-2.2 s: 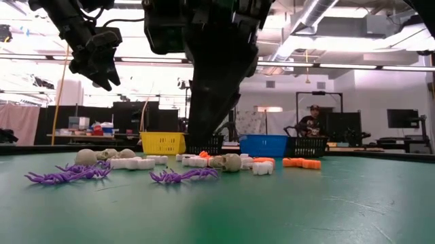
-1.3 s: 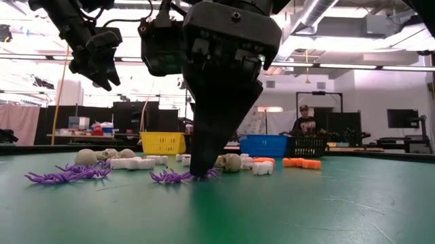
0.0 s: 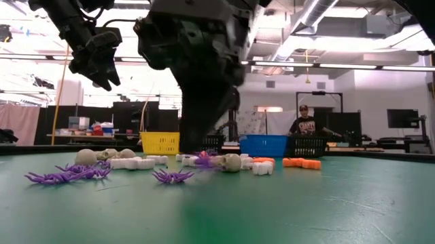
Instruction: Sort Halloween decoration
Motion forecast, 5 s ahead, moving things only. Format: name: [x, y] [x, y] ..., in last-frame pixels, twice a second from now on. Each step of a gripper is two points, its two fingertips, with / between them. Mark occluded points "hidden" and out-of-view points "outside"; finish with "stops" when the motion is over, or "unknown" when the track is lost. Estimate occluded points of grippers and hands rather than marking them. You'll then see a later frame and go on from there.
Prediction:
purple toy spider: [173, 177] [173, 177] [173, 177] [174, 176] [175, 172] [178, 169] [190, 171] [190, 171] [184, 163] [177, 144] [169, 122]
purple toy spider: [206, 161] [194, 171] [194, 171] [195, 171] [204, 172] [216, 176] stops
robot's right gripper: [185, 149]/[185, 149] [172, 100]/[172, 101] [173, 95]/[181, 108] [180, 143]/[187, 147] [193, 181]/[198, 179] [194, 177]/[194, 177] [203, 150]/[208, 151] [179, 158]/[190, 157] [187, 167]/[192, 165] [189, 161]/[189, 161] [178, 116]/[178, 117]

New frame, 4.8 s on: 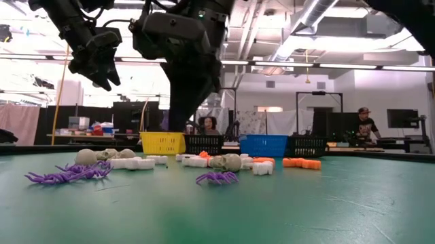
purple toy spider: [217, 178] [217, 178] [217, 178] [217, 178] [217, 178] [225, 177] [228, 175] [230, 174] [233, 172] stops
robot's right gripper: [176, 129]/[177, 129] [193, 111]/[193, 111] [204, 114]/[208, 114] [187, 86]/[192, 99] [207, 50]/[203, 72] [214, 184]/[215, 179] [208, 173]/[211, 167] [222, 171]/[222, 164] [241, 179]/[235, 172] [243, 178]/[243, 176] [230, 158]/[230, 158]

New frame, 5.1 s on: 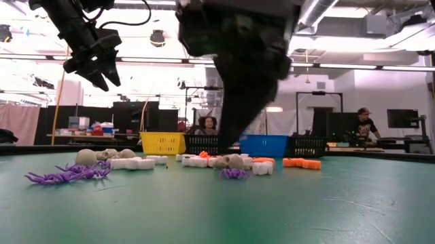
purple toy spider: [234, 174] [234, 174] [234, 174] [234, 174] [234, 174] [239, 174] [243, 174] [243, 174] [243, 174] [219, 159] [190, 139]
beige toy skull: [229, 163] [229, 163] [228, 163] [207, 163] [184, 163] [184, 163] [184, 163] [184, 163] [184, 163] [177, 161] [168, 159]
robot's right gripper: [221, 144]/[221, 144] [216, 124]/[224, 130] [240, 163]/[248, 162] [223, 160]/[229, 161] [212, 183]/[222, 183] [230, 189]/[230, 188] [217, 156]/[217, 156] [224, 140]/[232, 144] [240, 186]/[246, 179] [245, 187]/[245, 187] [209, 161]/[209, 161]

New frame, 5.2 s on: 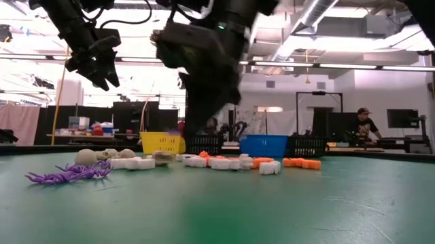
robot's right gripper: [187, 138]/[187, 138] [181, 105]/[181, 105] [203, 111]/[209, 113] [172, 92]/[180, 102] [107, 32]/[115, 51] [61, 124]/[83, 132] [91, 179]/[109, 178] [113, 186]/[115, 186] [106, 132]/[106, 132] [150, 87]/[151, 87] [78, 98]/[100, 115]

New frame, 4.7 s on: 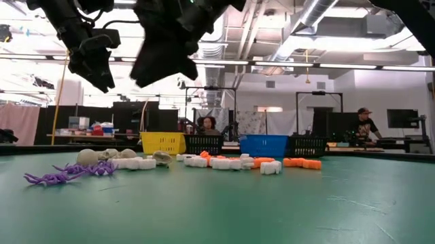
purple toy spider: [100, 169] [100, 169] [105, 168] [109, 167] [111, 166] [108, 164] stops
robot's right gripper: [131, 77]/[138, 85] [76, 132]/[102, 140] [82, 179]/[108, 179] [113, 190]/[114, 190] [104, 141]/[104, 141] [152, 104]/[152, 104] [195, 111]/[196, 111] [183, 106]/[192, 112] [114, 57]/[122, 72] [61, 63]/[79, 77] [83, 105]/[101, 112]

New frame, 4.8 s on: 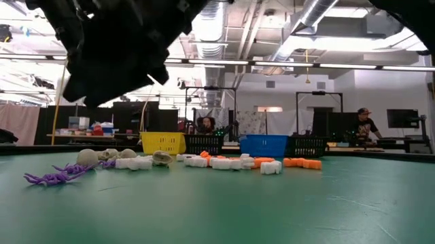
purple toy spider: [107, 163] [107, 163] [107, 163] [107, 163] [107, 165] [107, 166] [97, 165] [97, 165] [98, 165] [93, 165] [89, 164]
beige toy skull: [88, 159] [88, 159] [88, 159] [88, 159] [52, 160] stops
beige toy skull: [126, 156] [126, 156] [126, 156] [126, 156] [135, 156] stops
robot's right gripper: [71, 93]/[90, 101] [91, 130]/[107, 133] [96, 136]/[110, 139] [99, 137]/[112, 139] [100, 162]/[113, 162] [111, 162]/[111, 162] [103, 125]/[103, 125] [84, 106]/[97, 113] [89, 155]/[107, 156] [100, 176]/[110, 175] [105, 174]/[106, 174]

